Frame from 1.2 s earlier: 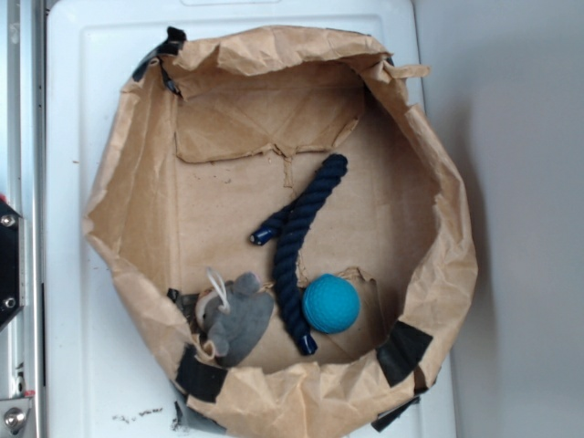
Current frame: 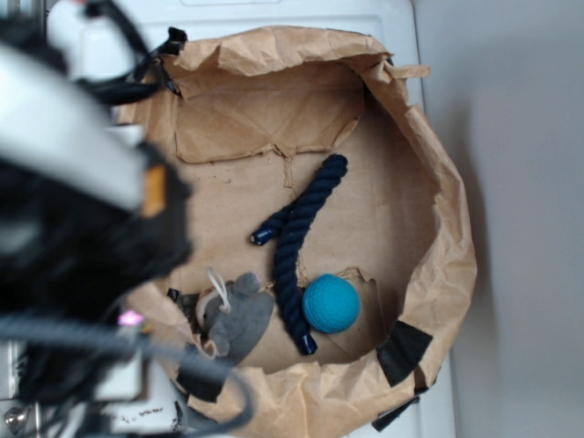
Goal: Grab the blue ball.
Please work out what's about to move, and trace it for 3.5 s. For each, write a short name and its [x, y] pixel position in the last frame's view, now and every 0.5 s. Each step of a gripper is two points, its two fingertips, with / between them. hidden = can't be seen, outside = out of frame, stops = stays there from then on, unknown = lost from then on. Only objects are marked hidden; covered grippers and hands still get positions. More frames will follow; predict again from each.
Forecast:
black robot gripper: [137, 178]/[137, 315] [208, 169]/[204, 303] [252, 168]/[247, 293] [255, 176]/[253, 285] [263, 194]/[269, 297] [274, 214]/[284, 321] [304, 242]/[308, 344] [340, 256]/[344, 355]

